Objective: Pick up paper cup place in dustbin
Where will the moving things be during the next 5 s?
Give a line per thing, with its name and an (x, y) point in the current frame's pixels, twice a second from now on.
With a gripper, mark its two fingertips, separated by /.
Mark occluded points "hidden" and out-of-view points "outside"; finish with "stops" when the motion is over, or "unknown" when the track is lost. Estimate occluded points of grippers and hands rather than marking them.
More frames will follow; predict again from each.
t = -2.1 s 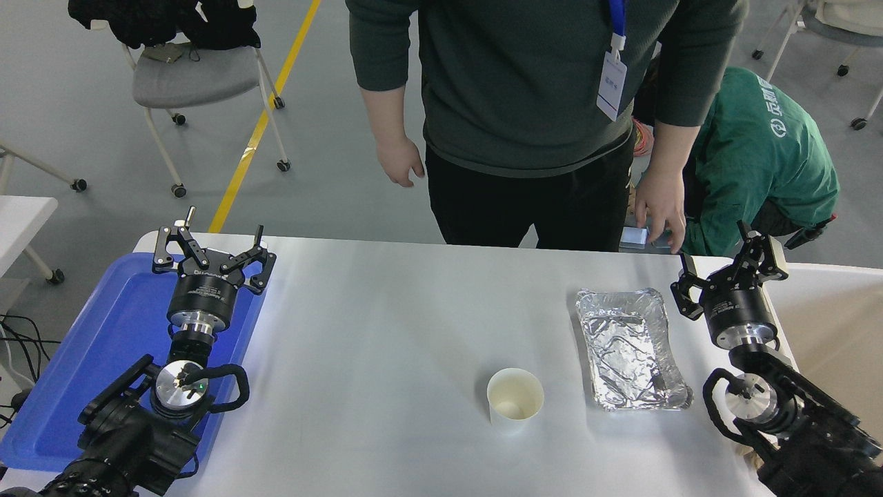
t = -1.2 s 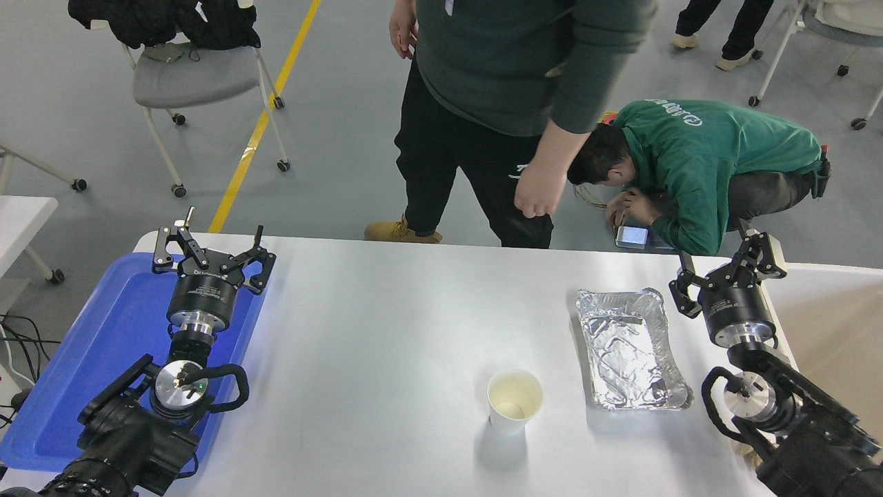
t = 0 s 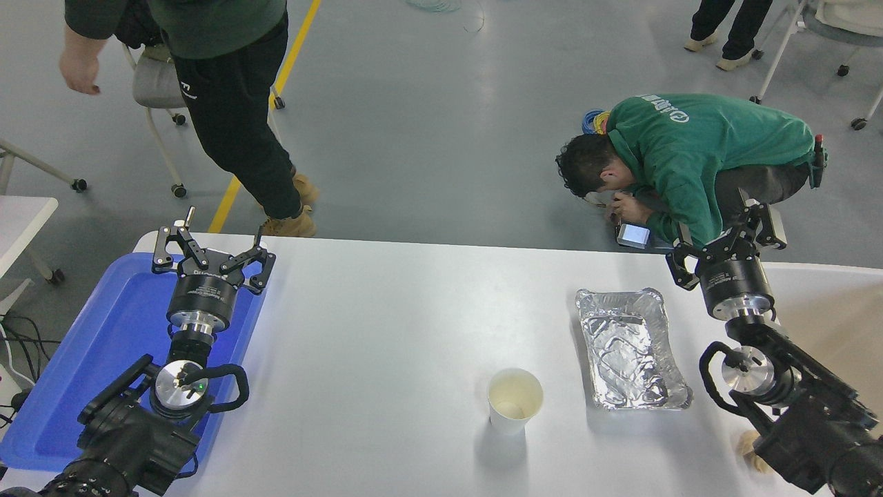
robot's right gripper: (733, 191)/(680, 223) (741, 139)/(700, 184) (709, 152)/(725, 199) (670, 148)/(725, 168) (596, 201)/(658, 198) (545, 270)/(607, 259) (536, 291)/(600, 287) (566, 295)/(632, 299) (559, 323)/(623, 327) (545, 367)/(606, 372) (535, 391)/(593, 397)

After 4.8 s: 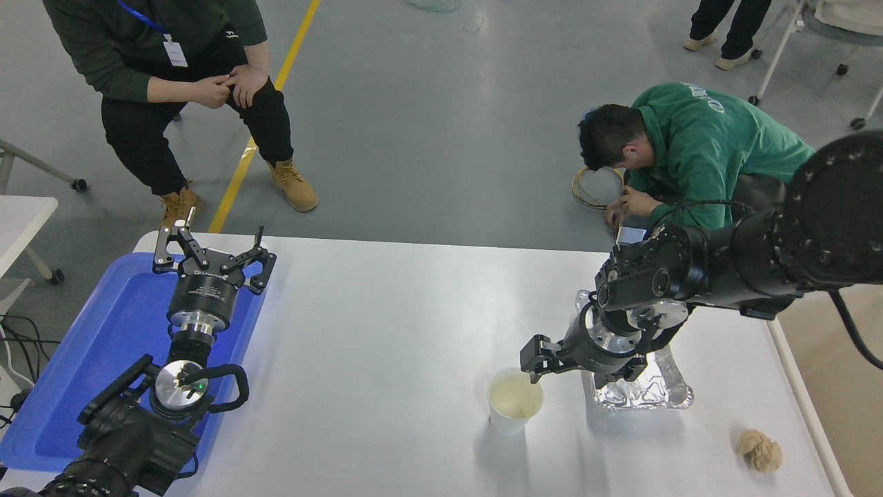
white paper cup: (515, 400) (515, 400) (529, 396) (525, 377) (526, 324) (548, 253) (564, 222) (610, 208) (727, 184) (838, 196) hidden
robot's right gripper: (538, 382)/(597, 387) (544, 404)/(571, 407) (556, 400)/(556, 400) (549, 383)/(549, 383) (550, 328)/(550, 328) (576, 252)/(576, 252) (583, 226)/(583, 226) (613, 220)/(613, 220) (752, 187)/(752, 187) (882, 204)/(882, 204) outside

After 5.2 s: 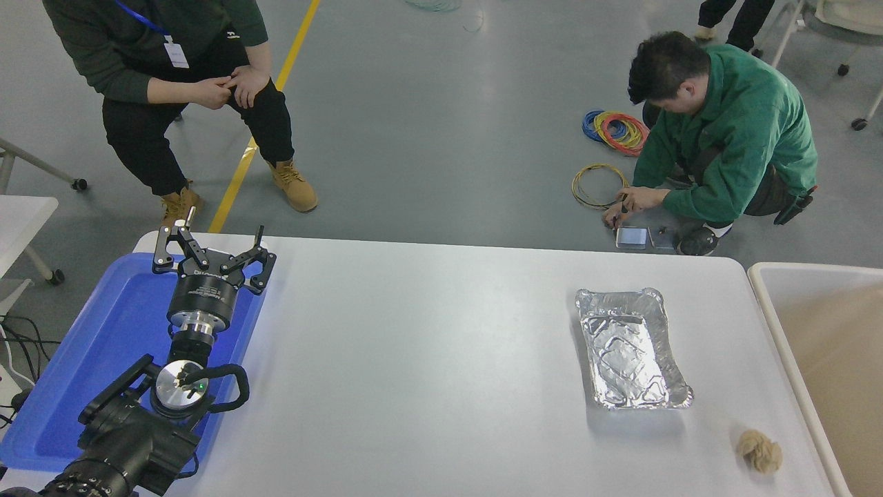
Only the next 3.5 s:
white paper cup: hidden hidden (851, 391) (825, 436) hidden hidden hidden hidden
robot's right gripper: outside outside outside outside (855, 227)/outside (756, 152)/(813, 179) (688, 191)/(753, 207) (658, 241)/(729, 249)

